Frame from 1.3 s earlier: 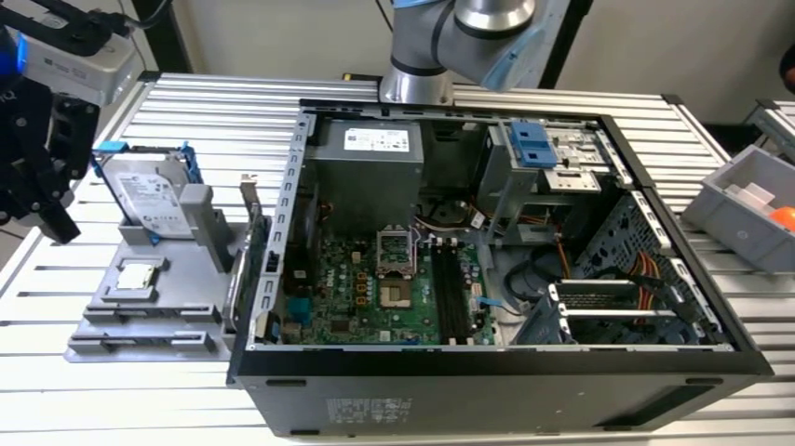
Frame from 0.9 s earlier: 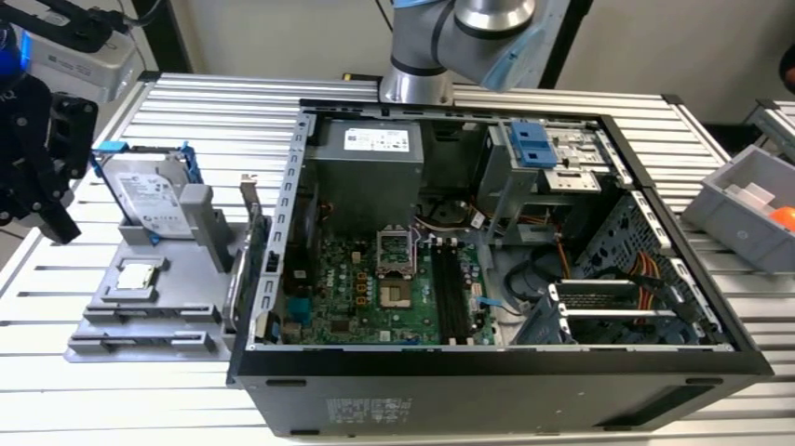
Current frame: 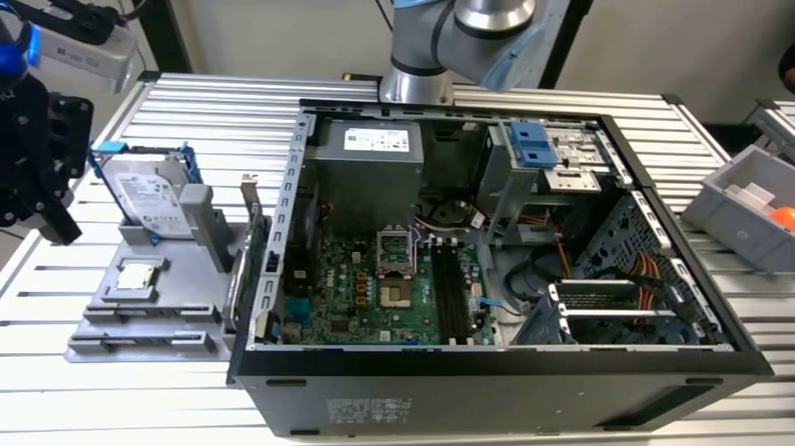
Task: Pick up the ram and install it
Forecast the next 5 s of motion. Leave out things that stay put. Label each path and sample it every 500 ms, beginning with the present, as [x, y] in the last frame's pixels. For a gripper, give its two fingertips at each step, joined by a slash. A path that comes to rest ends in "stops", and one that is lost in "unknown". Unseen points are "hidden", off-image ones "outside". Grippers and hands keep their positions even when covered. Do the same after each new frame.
gripper: [65, 236]/[65, 236] [66, 236]/[66, 236] [66, 237]/[66, 237] [66, 237]/[66, 237] [67, 238]/[67, 238] [68, 238]/[68, 238] [69, 239]/[69, 239] [70, 239]/[70, 239] [70, 239]/[70, 239] [73, 234]/[73, 234] [80, 221]/[80, 221]

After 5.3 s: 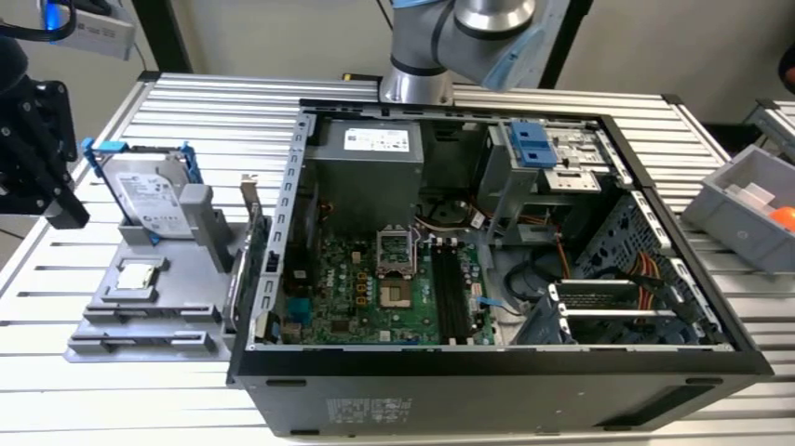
gripper: [68, 222]/[68, 222] [69, 214]/[69, 214] [70, 212]/[70, 212] [81, 163]/[40, 247] [81, 162]/[40, 247] [81, 162]/[40, 247] [84, 163]/[39, 248] [86, 166]/[41, 250] [90, 170]/[46, 254] [93, 174]/[50, 258] [95, 176]/[53, 260]

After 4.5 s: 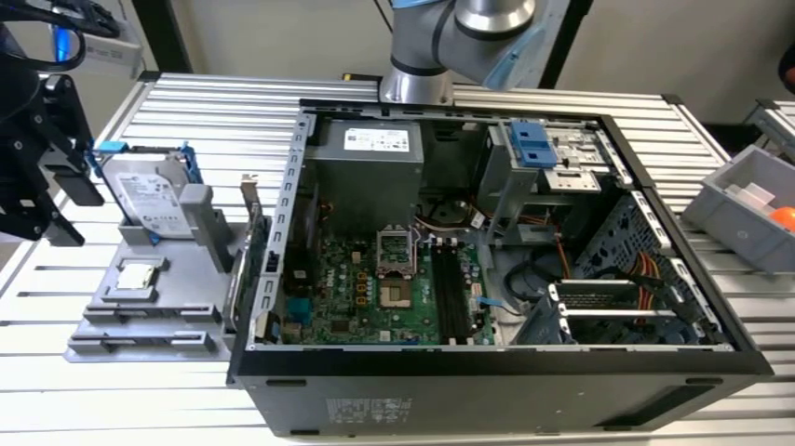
gripper: [93, 174]/[50, 258] [95, 176]/[53, 260] [97, 178]/[54, 261] [97, 178]/[54, 262] [98, 180]/[56, 263] [100, 183]/[59, 266] [102, 187]/[61, 269] [104, 190]/[64, 273] [106, 194]/[67, 276] [108, 197]/[69, 279] [110, 200]/[72, 281]

